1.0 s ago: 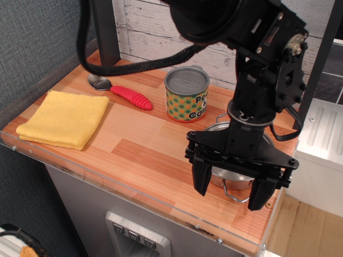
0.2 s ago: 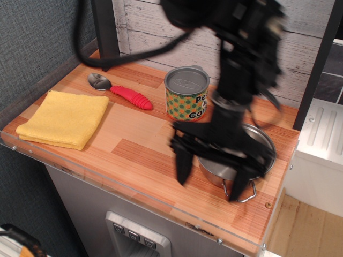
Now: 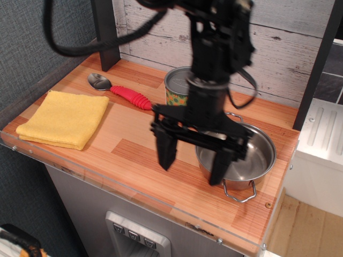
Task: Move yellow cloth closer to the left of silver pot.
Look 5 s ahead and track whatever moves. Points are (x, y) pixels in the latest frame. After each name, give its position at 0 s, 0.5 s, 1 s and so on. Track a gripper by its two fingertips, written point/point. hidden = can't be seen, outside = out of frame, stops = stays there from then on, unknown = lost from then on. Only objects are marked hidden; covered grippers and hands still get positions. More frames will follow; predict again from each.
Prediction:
yellow cloth: (64, 119) (64, 119) (64, 119) (64, 119) (64, 119) (65, 120) (71, 124) (95, 135) (114, 142) (131, 148) (140, 152)
black gripper: (166, 170)/(213, 185) (90, 135)/(134, 142) (57, 116)/(83, 118) (58, 112)/(64, 113) (58, 119)/(64, 119) (62, 125)/(67, 126) (68, 129)/(73, 130) (91, 140)/(97, 141) (110, 146)/(116, 147) (126, 151)/(132, 152) (135, 155)/(141, 157)

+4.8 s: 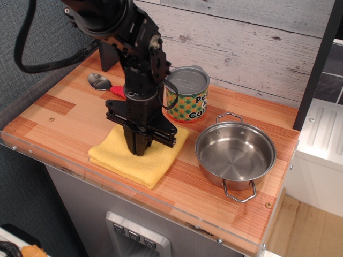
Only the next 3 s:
yellow cloth: (139, 152) (141, 154) (142, 157) stops
black gripper: (135, 154)/(140, 156) (136, 157)/(142, 158) (135, 157)/(143, 159) (126, 151)/(145, 156) (111, 133)/(150, 143) (96, 115)/(138, 123) (63, 93)/(105, 95)

